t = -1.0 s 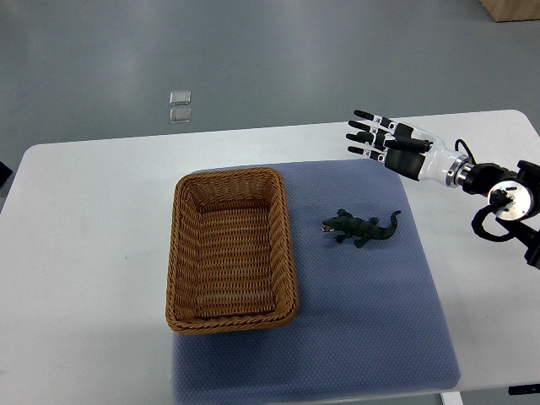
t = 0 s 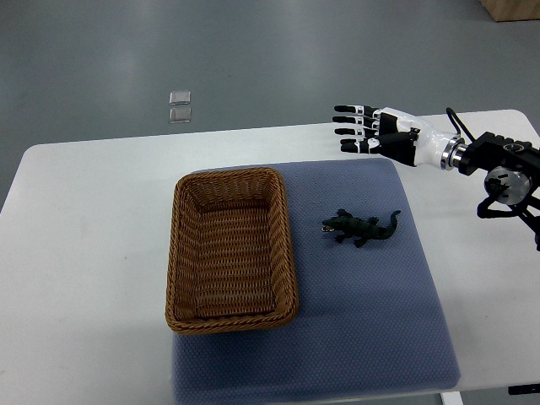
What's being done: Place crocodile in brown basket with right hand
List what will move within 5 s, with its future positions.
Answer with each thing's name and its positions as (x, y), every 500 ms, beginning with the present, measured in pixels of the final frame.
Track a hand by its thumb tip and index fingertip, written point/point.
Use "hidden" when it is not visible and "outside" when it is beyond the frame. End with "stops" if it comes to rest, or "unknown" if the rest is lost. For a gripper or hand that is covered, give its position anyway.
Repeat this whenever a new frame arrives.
dark green toy crocodile: (360, 228) (360, 228) (360, 228) (360, 228) (360, 228) (360, 228) (361, 229) (359, 223) (356, 215) (336, 205) (272, 197)
white and black robot hand: (369, 145)/(334, 108) (354, 178)/(330, 127) (384, 230)/(321, 191) (379, 235)/(320, 200) (372, 242)/(317, 208) (372, 247)/(322, 213) (373, 247)/(327, 220) (372, 238)/(326, 214) (370, 228)/(323, 205) (352, 219)/(303, 197) (295, 207)/(241, 187)

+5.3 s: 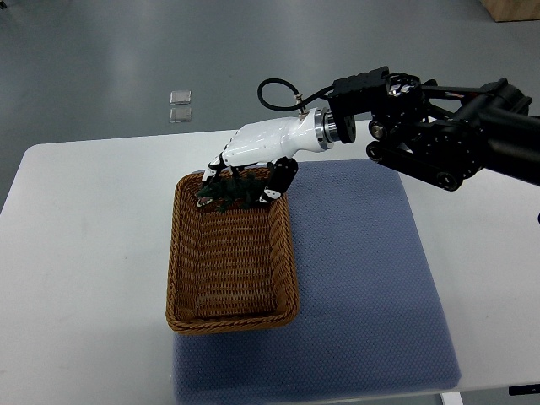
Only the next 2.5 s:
dark green toy crocodile: (234, 192) (217, 230) (214, 242) (208, 241) stops
white and black robot hand: (261, 200)/(203, 181) (243, 236)/(185, 223) (263, 232)/(201, 208) (285, 184)/(236, 126) (341, 146)/(304, 110) (375, 132)/(341, 106)

